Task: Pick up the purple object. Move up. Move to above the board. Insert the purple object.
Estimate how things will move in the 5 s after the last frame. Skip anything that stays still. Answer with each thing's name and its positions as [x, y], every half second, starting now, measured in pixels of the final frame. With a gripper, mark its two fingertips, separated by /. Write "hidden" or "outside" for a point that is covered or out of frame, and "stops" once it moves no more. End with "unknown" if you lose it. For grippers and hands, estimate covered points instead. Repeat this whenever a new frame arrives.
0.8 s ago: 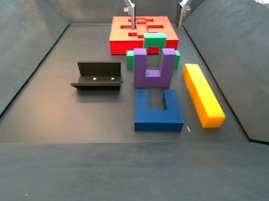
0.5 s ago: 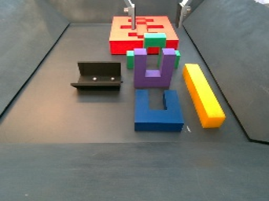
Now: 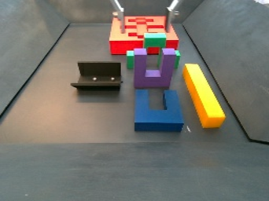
purple U-shaped block: [154, 68] [154, 68] [154, 68] [154, 68] [154, 68] [154, 68] [153, 68] [151, 68] [149, 65] [150, 54] [153, 20]
gripper: [124, 30]/[165, 30] [110, 29]/[148, 28] [104, 44]/[140, 42] [115, 52]/[149, 50] [118, 59]/[151, 57] [121, 62]/[153, 60] [129, 62]/[144, 61] [128, 62]/[142, 61] [127, 60]/[141, 60] [124, 52]/[138, 52] [125, 18]/[141, 17]

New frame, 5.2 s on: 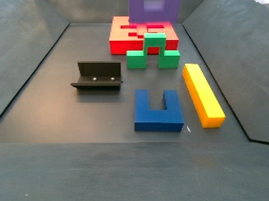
purple U-shaped block: [154, 1] hidden hidden hidden hidden [142, 1] [141, 4] [141, 7] [141, 7] [141, 7] [142, 9]
gripper: outside outside outside outside outside outside outside [126, 0]/[136, 1] [126, 1]/[135, 1] stops

